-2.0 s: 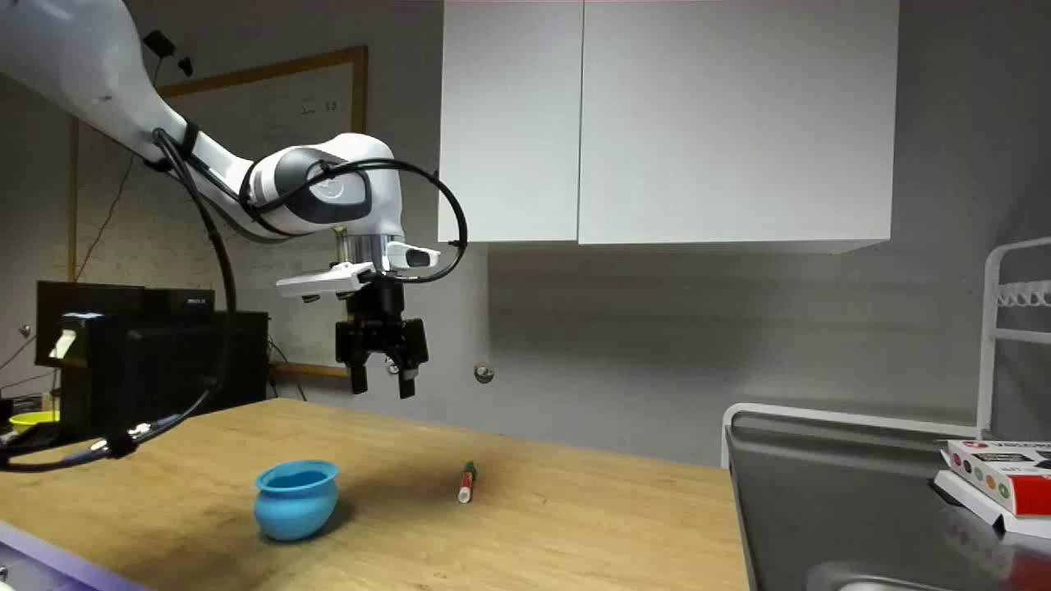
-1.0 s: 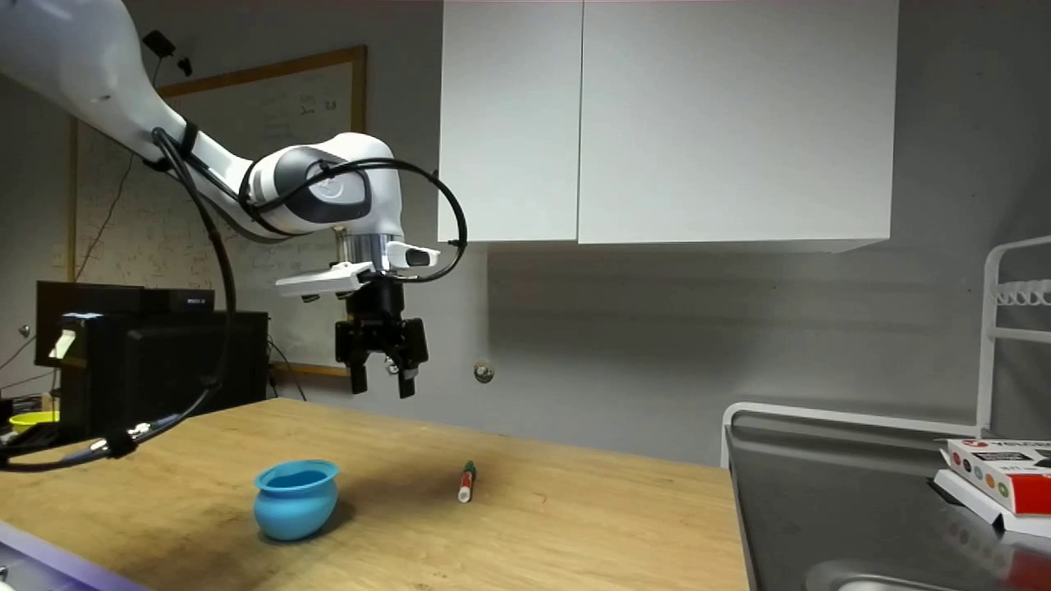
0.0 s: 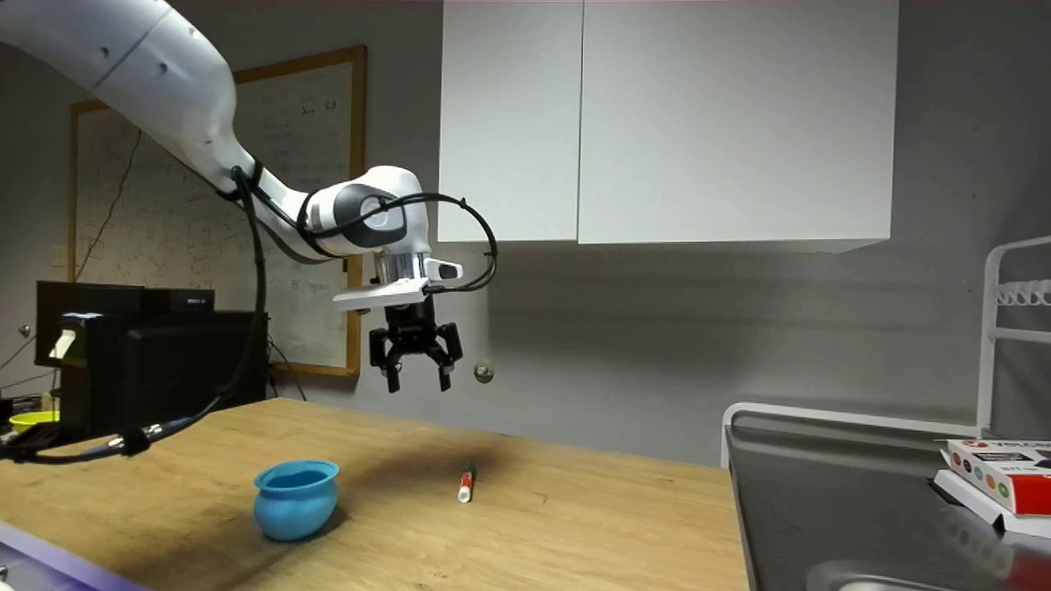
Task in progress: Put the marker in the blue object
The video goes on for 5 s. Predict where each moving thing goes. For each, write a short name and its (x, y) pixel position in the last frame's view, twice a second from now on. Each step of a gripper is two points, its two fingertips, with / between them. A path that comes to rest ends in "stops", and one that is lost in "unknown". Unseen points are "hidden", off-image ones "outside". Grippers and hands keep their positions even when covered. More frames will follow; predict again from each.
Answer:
red marker with green cap: (468, 483) (468, 483) (468, 483) (468, 483) (468, 481) (469, 465) (471, 450) (456, 430) (426, 420) (396, 423) (354, 427)
gripper: (445, 390)/(397, 392) (470, 422)/(419, 424) (493, 454)/(441, 457) (488, 464)/(438, 467) (486, 477)/(439, 480) (480, 483)/(462, 484) (484, 472)/(471, 473) (470, 428)/(459, 428) (438, 421)/(430, 420) (418, 417)/(412, 416) (361, 424)/(358, 424)

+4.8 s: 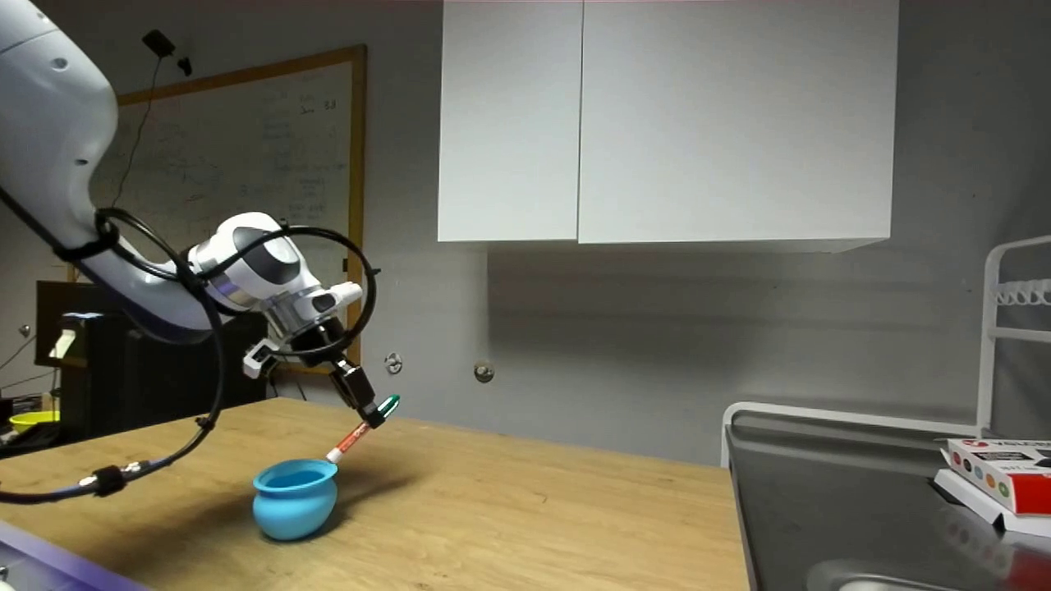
red marker with green cap: (365, 428) (338, 424) (343, 427) (350, 431) (356, 436) (350, 442) (356, 426) (363, 409) (352, 417) (333, 437) (314, 458)
blue pot: (296, 499) (269, 502) (271, 503) (275, 505) (276, 506) (264, 509) (264, 509) (264, 509) (267, 509) stops
gripper: (380, 424)/(376, 424) (352, 419)/(349, 419) (353, 418)/(350, 418) (372, 414)/(368, 415) (371, 434)/(368, 435) (366, 441)/(363, 441) (373, 427)/(370, 427) (381, 403)/(378, 404) (367, 421)/(364, 421) (334, 461)/(333, 461) (318, 469)/(319, 468)

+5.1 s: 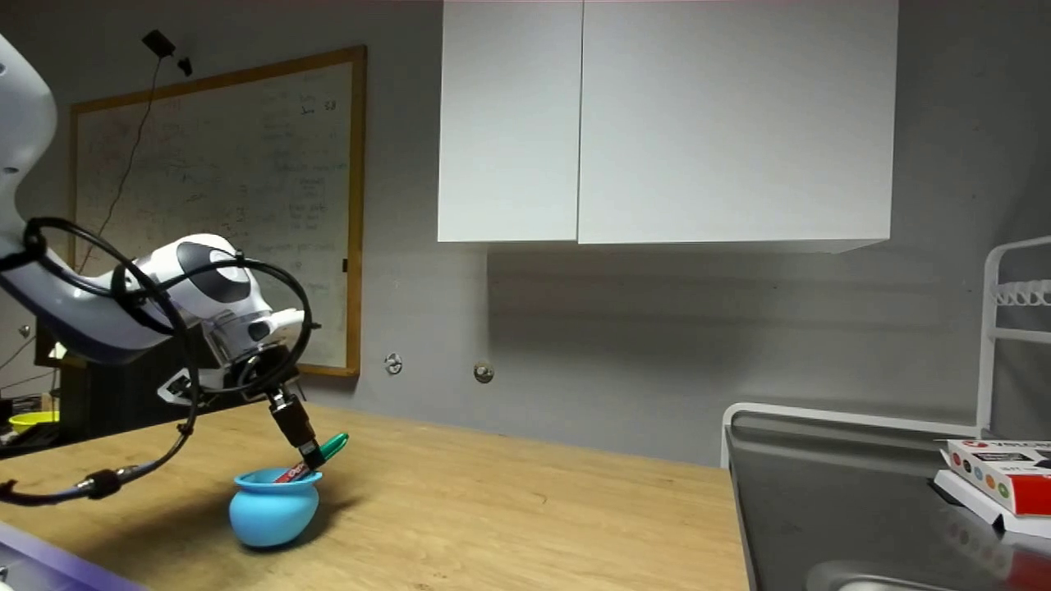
red marker with green cap: (309, 463) (317, 457) (325, 451) (337, 448) (340, 449) (331, 449) (320, 444) (307, 435) (300, 444) (293, 453) (289, 458)
blue pot: (274, 507) (271, 502) (269, 498) (269, 493) (269, 490) (267, 489) (262, 490) stops
gripper: (318, 466)/(319, 464) (324, 457)/(325, 455) (335, 448)/(336, 445) (353, 445)/(354, 442) (358, 446)/(359, 443) (347, 445)/(349, 443) (334, 440)/(336, 439) (323, 423)/(326, 423) (326, 415)/(329, 416) (313, 434)/(315, 435) (310, 430)/(313, 434)

